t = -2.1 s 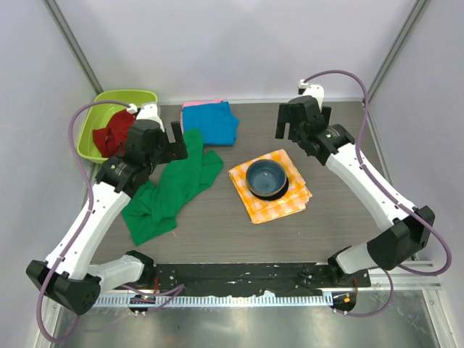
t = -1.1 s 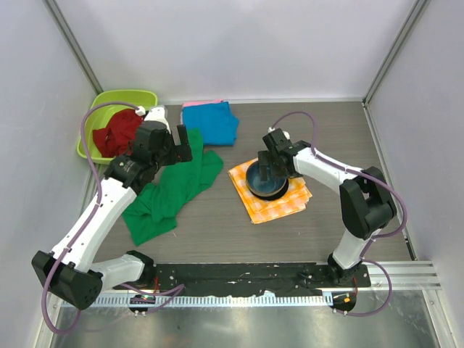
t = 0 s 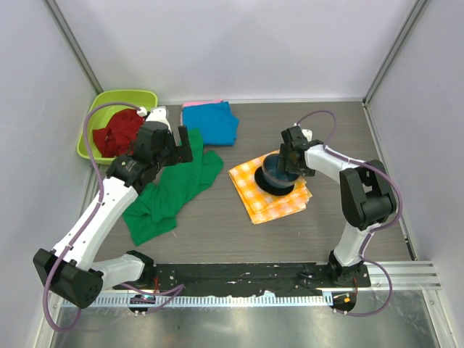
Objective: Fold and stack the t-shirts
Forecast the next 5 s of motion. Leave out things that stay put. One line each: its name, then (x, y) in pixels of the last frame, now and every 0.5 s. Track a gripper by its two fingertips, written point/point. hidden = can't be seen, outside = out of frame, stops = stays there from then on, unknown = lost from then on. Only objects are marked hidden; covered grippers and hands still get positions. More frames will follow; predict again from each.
blue bowl: (280, 170) (276, 175) (276, 175) (277, 174) (280, 168) (288, 152) (303, 129) (325, 111) (333, 105) stops
black plate: (274, 179) (273, 183) (273, 183) (273, 183) (275, 178) (278, 172) hidden hidden hidden (329, 114) (329, 114)
orange checkered cloth: (270, 186) (270, 186) (270, 186) (269, 186) (271, 182) (279, 166) (293, 143) (315, 126) (325, 118) stops
robot's left gripper: (163, 153)/(190, 149) (163, 154)/(190, 151) (162, 155)/(189, 151) (162, 155)/(189, 151) (162, 155)/(189, 152) (161, 156)/(188, 152) (161, 158)/(188, 154) (161, 158)/(188, 154) (161, 159)/(188, 155) (156, 153)/(183, 147) (143, 152)/(169, 141)
robot's right gripper: (286, 171)/(306, 174) (279, 177)/(301, 176) (257, 168)/(283, 163) (240, 212)/(264, 205) (240, 214)/(263, 209) (262, 186)/(285, 187) (277, 158)/(298, 162) (305, 139)/(324, 147) (314, 129)/(332, 139) (284, 118)/(307, 122) (230, 121)/(251, 121)

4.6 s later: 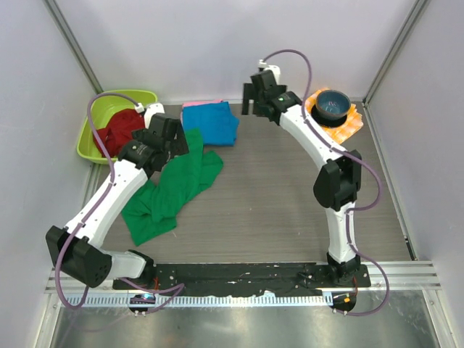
folded blue t-shirt: (210, 124) (210, 124) (209, 124) (201, 120) (196, 118) stops
folded pink t-shirt: (203, 120) (203, 120) (203, 120) (195, 119) (190, 117) stops
green t-shirt: (171, 189) (171, 189) (171, 189) (171, 189) (171, 189) (171, 189) (172, 189) (179, 189) (212, 189) (230, 193) (246, 197)
robot's left gripper: (152, 153)/(179, 145) (141, 152)/(167, 141) (145, 153)/(170, 143) (145, 155)/(171, 145) (147, 155)/(173, 146) (149, 156)/(174, 147) (157, 186)/(177, 176) (168, 201)/(170, 199) (226, 200)/(227, 199) (218, 193)/(245, 193) (176, 226)/(201, 220)
robot's right gripper: (250, 109)/(274, 110) (229, 130)/(250, 131) (213, 135)/(233, 135) (203, 130)/(223, 132) (199, 117)/(217, 122) (226, 125)/(247, 128) (247, 119)/(273, 120) (252, 147)/(277, 145) (265, 147)/(291, 146) (273, 149)/(300, 149) (273, 155)/(300, 154)

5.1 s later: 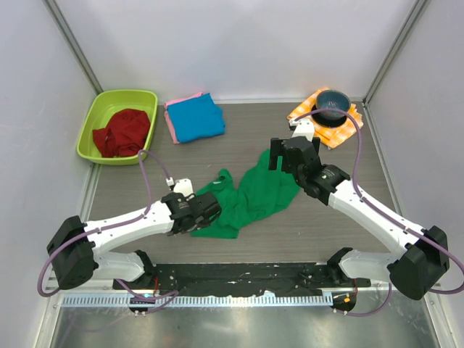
green t-shirt: (246, 197) (246, 197) (246, 197) (246, 197) (245, 196) (243, 196) (245, 190) (241, 164) (233, 162) (236, 200) (242, 218)
robot's left gripper: (175, 227)/(200, 221) (181, 231)/(200, 226) (193, 229)/(199, 227) (197, 226)/(197, 226) (188, 221)/(188, 221) (185, 221)/(185, 221) (187, 206)/(187, 206) (178, 150)/(178, 150) (85, 128)/(85, 128) (58, 109)/(58, 109) (180, 157)/(180, 157)
robot's right gripper: (273, 156)/(300, 155) (274, 161)/(301, 159) (274, 161)/(301, 160) (273, 166)/(298, 165) (278, 156)/(296, 159) (277, 161)/(281, 161) (284, 157)/(284, 157) (297, 98)/(297, 98) (373, 86)/(373, 86) (423, 85)/(423, 85) (310, 130)/(310, 130)

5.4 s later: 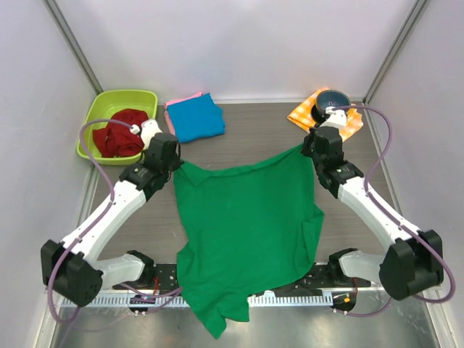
green t-shirt: (245, 231) (229, 192) (229, 190) (234, 202) (239, 214) (238, 205) (235, 187) (234, 180) stops
robot's left gripper: (174, 156)/(174, 156) (163, 113)/(163, 113) (128, 116)/(128, 116) (37, 117)/(37, 117) (94, 106)/(94, 106) (165, 124)/(165, 123) (162, 99)/(162, 99) (169, 90)/(185, 80) (168, 93)/(188, 81) (151, 133)/(172, 116) (141, 165)/(162, 147)
robot's right gripper: (307, 138)/(307, 138) (302, 108)/(302, 108) (312, 87)/(312, 87) (371, 70)/(371, 70) (355, 86)/(355, 86) (308, 119)/(308, 119) (300, 107)/(300, 107) (295, 89)/(304, 92) (281, 89)/(303, 95) (199, 110)/(217, 103) (202, 145)/(212, 139)

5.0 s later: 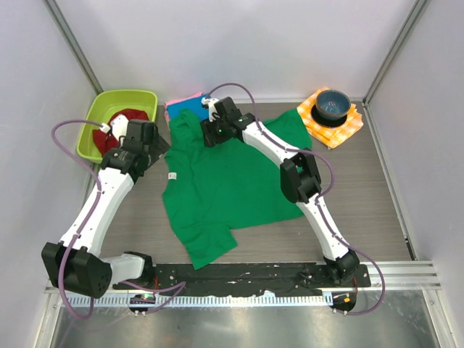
robot's left gripper: (141, 165)/(162, 146) (145, 170)/(165, 153) (147, 170)/(167, 153) (147, 170)/(168, 153) (148, 170)/(169, 153) (149, 171)/(169, 154) (149, 171)/(169, 154) (149, 172)/(170, 155) (151, 173)/(171, 157) (154, 183)/(175, 167) (170, 197)/(191, 184)
robot's right gripper: (204, 145)/(214, 139) (192, 144)/(202, 138) (194, 137)/(204, 132) (199, 138)/(201, 137) (195, 139)/(205, 135) (202, 135)/(202, 135) (204, 129)/(204, 129) (215, 102)/(218, 102) (217, 109)/(237, 107) (253, 113)/(280, 111) (299, 175)/(323, 180)

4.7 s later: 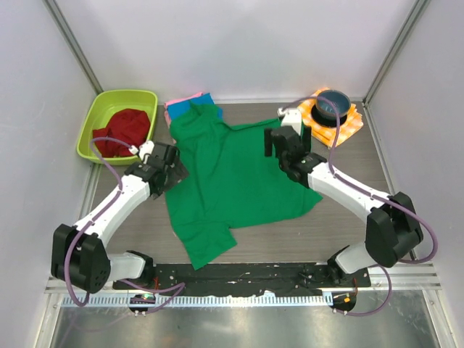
robot's left gripper: (162, 190)/(183, 175) (171, 197)/(192, 184) (175, 197)/(196, 184) (178, 203)/(199, 190) (179, 204)/(201, 192) (179, 204)/(201, 192) (177, 205)/(199, 193) (185, 239)/(207, 230) (186, 268)/(206, 265) (185, 266)/(201, 263) (189, 265)/(199, 264)
robot's right gripper: (274, 145)/(300, 144) (306, 173)/(330, 183) (311, 193)/(334, 204) (314, 201)/(337, 211) (323, 203)/(343, 211) (321, 220)/(341, 225) (306, 189)/(328, 198) (300, 186)/(326, 192) (294, 186)/(319, 192) (293, 191)/(318, 196) (294, 192)/(319, 198)

